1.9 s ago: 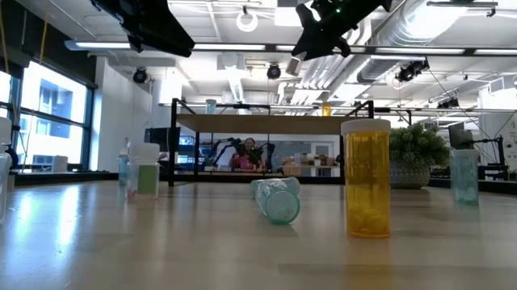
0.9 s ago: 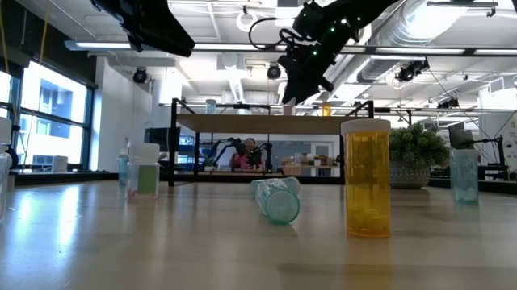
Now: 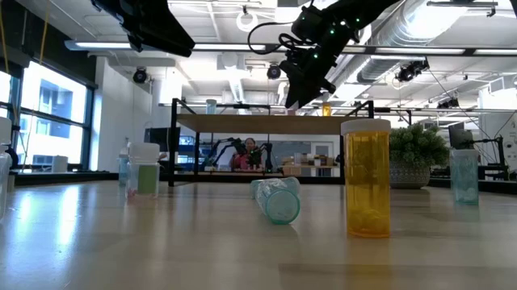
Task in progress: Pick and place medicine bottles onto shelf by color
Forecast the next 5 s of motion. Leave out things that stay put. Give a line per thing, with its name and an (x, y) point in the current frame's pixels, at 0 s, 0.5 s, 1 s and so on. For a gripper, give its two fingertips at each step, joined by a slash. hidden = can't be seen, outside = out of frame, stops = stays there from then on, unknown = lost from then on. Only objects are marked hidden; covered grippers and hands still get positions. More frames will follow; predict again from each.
robot's left gripper: (191, 54)/(195, 47) (191, 54)/(195, 48) (191, 54)/(194, 48) (190, 56)/(193, 50) (191, 61)/(194, 55) (192, 70)/(191, 62) (158, 83)/(153, 73) (104, 94)/(89, 83) (18, 85)/outside outside outside
robot's right gripper: (287, 108)/(294, 109) (285, 99)/(294, 102) (294, 78)/(302, 84) (326, 81)/(328, 88) (365, 79)/(365, 89) (341, 42)/(340, 56) (341, 28)/(337, 43) (343, 22)/(339, 39) (345, 28)/(340, 43) (346, 28)/(341, 44) (344, 35)/(339, 50)

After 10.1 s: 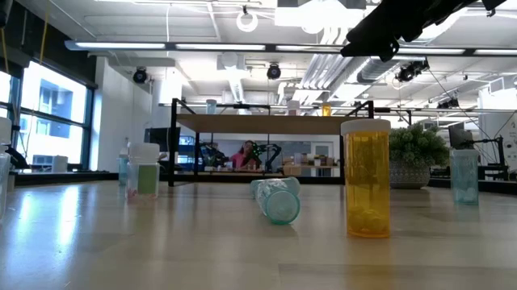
clear bottle with red label: hidden hidden (53, 89) (122, 75) (191, 62) (208, 76) (205, 85) (202, 84) (202, 85) (203, 88) (205, 93)
robot's left gripper: outside outside (57, 76)/(56, 73) (140, 69)/(143, 67) (193, 51)/(198, 49) (217, 71)/(223, 69) (199, 78)/(204, 77) (202, 74)/(206, 74) (199, 72)/(203, 72) (199, 77)/(202, 77) (201, 75)/(205, 74)
robot's right gripper: (346, 40)/(341, 54) (346, 40)/(341, 54) (346, 41)/(342, 57) (335, 48)/(333, 64) (333, 53)/(331, 68) stops

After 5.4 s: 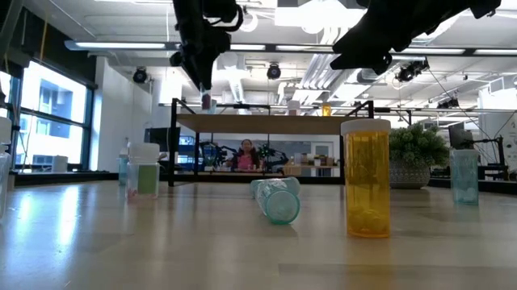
robot's left gripper: (202, 91)/(207, 90) (202, 97)/(207, 96) (203, 101)/(208, 100) (202, 103)/(208, 103) (204, 94)/(212, 93) (200, 67)/(207, 63) (190, 63)/(195, 56) (195, 65)/(197, 57) (204, 59)/(203, 47) (203, 55)/(200, 42) (203, 56)/(200, 43)
robot's right gripper: (333, 52)/(331, 67) (333, 52)/(331, 67) (333, 52)/(331, 67) (333, 52)/(331, 67) (333, 52)/(331, 67) (333, 52)/(331, 67) (333, 52)/(331, 67) (350, 78)/(351, 93) (396, 83)/(399, 99) (424, 100)/(433, 112) (440, 132)/(450, 139)

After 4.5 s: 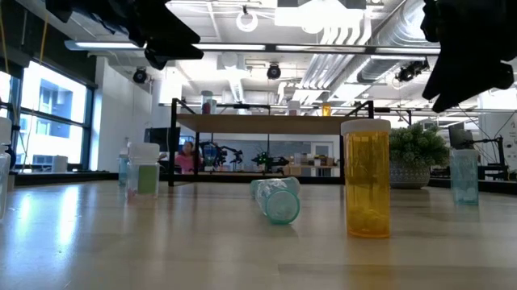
teal pill bottle: (464, 177) (464, 177) (464, 177) (458, 171) (404, 135) (311, 83) (285, 46) (267, 49) (261, 73) (256, 96) (251, 109)
robot's left gripper: (203, 55)/(200, 42) (203, 56)/(200, 43) (203, 56)/(200, 43) (203, 57)/(201, 45) (202, 62)/(202, 51) (193, 76)/(193, 66) (192, 78)/(192, 68) (191, 80)/(190, 71) stops
robot's right gripper: (424, 100)/(433, 112) (440, 132)/(450, 139) (447, 159)/(460, 161) (453, 161)/(459, 162) (390, 113)/(396, 117) (307, 70)/(313, 74) (284, 34)/(290, 39) (264, 40)/(270, 43) (247, 79)/(253, 81) (249, 97)/(255, 99) (247, 104)/(253, 106)

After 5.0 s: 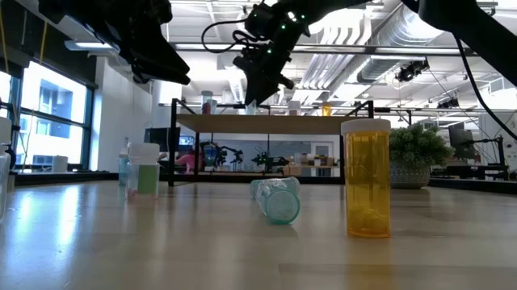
robot's left gripper: (189, 82)/(189, 72) (189, 82)/(189, 73) (189, 83)/(188, 74) (178, 96)/(178, 91) (171, 103)/(170, 99) (166, 108)/(164, 105) (148, 127)/(148, 126) (133, 132)/(134, 130) (132, 132)/(131, 128) (139, 122)/(138, 117) (134, 115)/(127, 107)
robot's right gripper: (247, 104)/(253, 106) (248, 105)/(253, 106) (244, 104)/(254, 106) (250, 72)/(259, 75) (277, 74)/(284, 78) (292, 66)/(296, 69) (290, 58)/(293, 62) (289, 53)/(291, 57) (290, 43)/(290, 48) (352, 64)/(351, 67) (367, 51)/(368, 58)

